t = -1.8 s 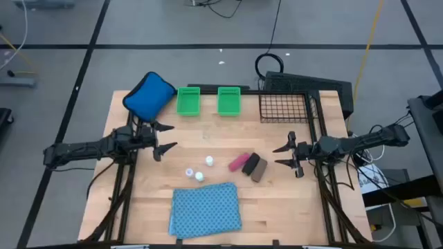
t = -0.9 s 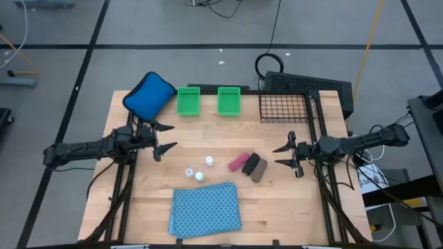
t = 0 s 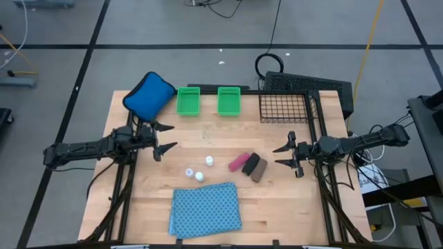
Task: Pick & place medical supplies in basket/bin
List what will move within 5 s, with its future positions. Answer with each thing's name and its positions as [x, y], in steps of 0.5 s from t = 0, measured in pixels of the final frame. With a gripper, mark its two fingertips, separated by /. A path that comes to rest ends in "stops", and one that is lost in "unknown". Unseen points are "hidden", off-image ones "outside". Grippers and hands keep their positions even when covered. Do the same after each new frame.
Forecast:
robot's left gripper: [176, 128]/[178, 144] [176, 128]/[178, 144] [176, 128]/[178, 144] [176, 128]/[178, 144] [176, 128]/[178, 144] [176, 128]/[178, 144] [176, 128]/[178, 144] [176, 128]/[178, 144] [176, 129]/[174, 140] [179, 135]/[178, 141] [182, 137]/[185, 139]

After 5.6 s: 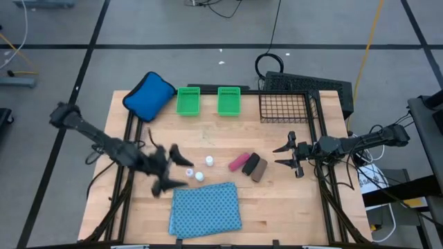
light blue patterned cloth: [205, 210] [205, 210] [205, 210] [210, 213] [214, 216] [221, 211] [229, 200] [234, 191] [235, 170] [234, 142] [233, 123]
robot's left gripper: [196, 169]/[189, 188] [212, 195]/[212, 215] [212, 200]/[213, 218] [210, 203]/[211, 219] [219, 217]/[219, 220] [222, 205]/[222, 207] [233, 201]/[233, 205] [236, 197]/[235, 201] [234, 161]/[233, 164] [233, 142]/[231, 145] [235, 117]/[236, 120]
robot's right gripper: [275, 160]/[274, 152] [275, 160]/[274, 152] [275, 160]/[274, 152] [275, 160]/[274, 152] [275, 160]/[274, 152] [275, 160]/[274, 152] [275, 160]/[274, 153] [275, 160]/[274, 153] [275, 161]/[274, 153] [279, 156]/[277, 148] [277, 140]/[278, 132]

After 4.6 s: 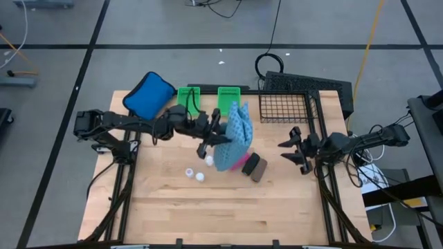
light blue patterned cloth: [234, 136] [233, 120] [232, 104] [231, 101] [230, 102] [234, 105] [250, 97] [275, 85] [283, 87] [285, 95] [284, 93]
robot's left gripper: [234, 137]/[233, 140] [234, 111]/[235, 114] [232, 103]/[233, 106] [232, 105]/[233, 108] [232, 106]/[233, 109] [230, 103]/[233, 111] [212, 93]/[220, 106] [189, 92]/[195, 104] [193, 92]/[199, 104] stops
robot's right gripper: [281, 154]/[279, 146] [273, 140]/[275, 130] [244, 131]/[252, 111] [230, 111]/[238, 93] [226, 103]/[233, 91] [233, 103]/[233, 101] [250, 91]/[251, 89] [284, 70]/[285, 69] [284, 79]/[285, 78] [291, 87]/[294, 87] [289, 85]/[290, 84]

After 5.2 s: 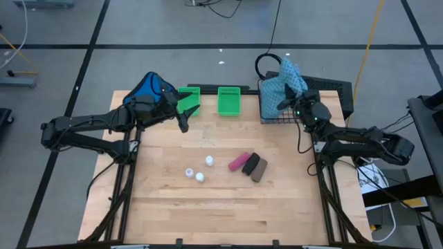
light blue patterned cloth: [281, 90] [280, 94] [282, 94] [287, 94] [292, 97] [290, 99] [289, 100] [289, 101] [290, 102] stops
robot's right gripper: [286, 82]/[287, 82] [282, 88]/[284, 87] [285, 90]/[296, 86] [295, 88]/[310, 84] [303, 95]/[317, 91] [293, 95]/[307, 90] [292, 84]/[306, 79] [293, 92]/[299, 88] [293, 99]/[293, 99] [294, 105]/[294, 105] [297, 97]/[297, 97]

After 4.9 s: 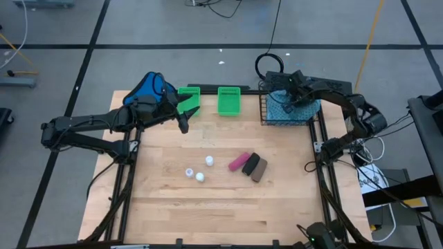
robot's left gripper: [193, 95]/[200, 106] [194, 95]/[201, 107] [194, 125]/[197, 137] [187, 132]/[191, 145] [186, 141]/[189, 153] [189, 154]/[190, 166] [187, 164]/[187, 177] stops
robot's right gripper: [296, 100]/[296, 100] [292, 88]/[292, 88] [264, 93]/[264, 93] [270, 104]/[270, 104] [280, 128]/[280, 128] [280, 131]/[280, 130] [276, 135]/[276, 135] stops

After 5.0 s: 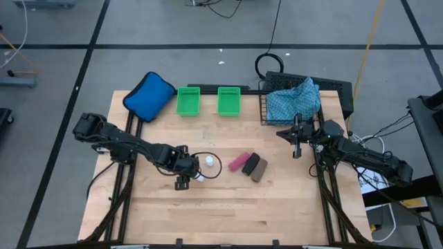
robot's left gripper: [190, 165]/[190, 177] [191, 168]/[191, 177] [190, 165]/[190, 172] [197, 118]/[201, 124] [182, 88]/[187, 92] [184, 91]/[189, 94] stops

